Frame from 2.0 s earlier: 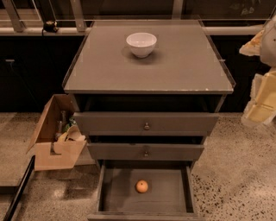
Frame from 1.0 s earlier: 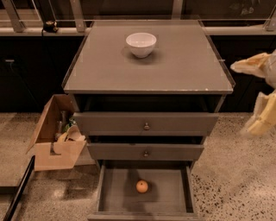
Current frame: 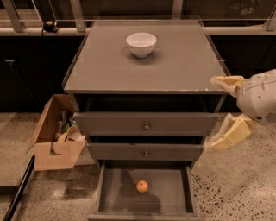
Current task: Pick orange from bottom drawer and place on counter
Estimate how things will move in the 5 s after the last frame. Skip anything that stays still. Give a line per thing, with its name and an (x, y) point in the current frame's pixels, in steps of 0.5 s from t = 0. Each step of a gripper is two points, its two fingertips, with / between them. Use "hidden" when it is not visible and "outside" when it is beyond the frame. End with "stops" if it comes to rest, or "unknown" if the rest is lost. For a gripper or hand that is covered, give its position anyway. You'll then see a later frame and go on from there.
robot gripper: (210, 80)/(205, 147) (208, 85)/(202, 152) (204, 100)/(196, 163) (200, 116)/(190, 173) (195, 125)/(187, 178) (192, 133)/(183, 183) (191, 138)/(179, 186) (183, 142)/(173, 185) (174, 146)/(167, 185) (168, 151)/(161, 186) (167, 157)/(157, 190)

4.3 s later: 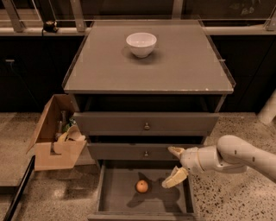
robot gripper: (168, 148)/(163, 185) (167, 155)/(158, 189) (166, 161)/(154, 192) (165, 166)/(151, 195) (164, 166)/(151, 195) (163, 167)/(150, 195) (163, 167)/(148, 194) (162, 167)/(146, 193) (161, 169)/(144, 194) (160, 171)/(142, 195) (158, 171)/(140, 194)

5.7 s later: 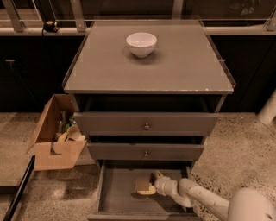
orange: (142, 186) (142, 186) (142, 186) (142, 186) (143, 186) (143, 185) (143, 184) (142, 184) (139, 184) (139, 181) (139, 180)
robot gripper: (157, 171)/(137, 192) (155, 172)/(135, 191) (152, 175)/(135, 190) (149, 176)/(136, 187) (147, 177)/(137, 186) (146, 177)/(137, 185) (145, 177)/(137, 185) (143, 175)/(137, 186) (140, 175)/(136, 187) (140, 171)/(136, 185) (140, 170)/(136, 184)

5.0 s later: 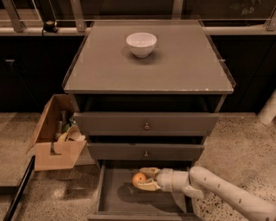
orange: (139, 180) (140, 177) (141, 174) (141, 166) (141, 161) (141, 151) (144, 130) (143, 114) (141, 96) (142, 83) (146, 74)
robot gripper: (140, 170)/(136, 184) (140, 167)/(135, 182) (141, 163)/(135, 179) (141, 154)/(135, 173) (141, 149)/(135, 169) (142, 138)/(134, 159) (144, 117)/(136, 139) (143, 100)/(134, 123) (140, 82)/(132, 106) (140, 68)/(132, 93) (144, 60)/(135, 85)

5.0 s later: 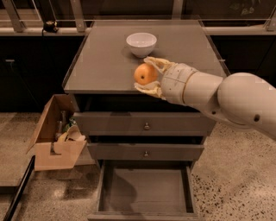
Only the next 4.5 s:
orange: (146, 74) (150, 64) (155, 50) (157, 48) (160, 49) (164, 52) (166, 53) (164, 53) stops
robot gripper: (144, 60)/(135, 85) (149, 48)/(140, 75) (153, 34)/(146, 61) (155, 33)/(149, 58) (157, 35)/(153, 58) (162, 39)/(157, 60) (165, 40)/(160, 61) (162, 40)/(157, 60) stops

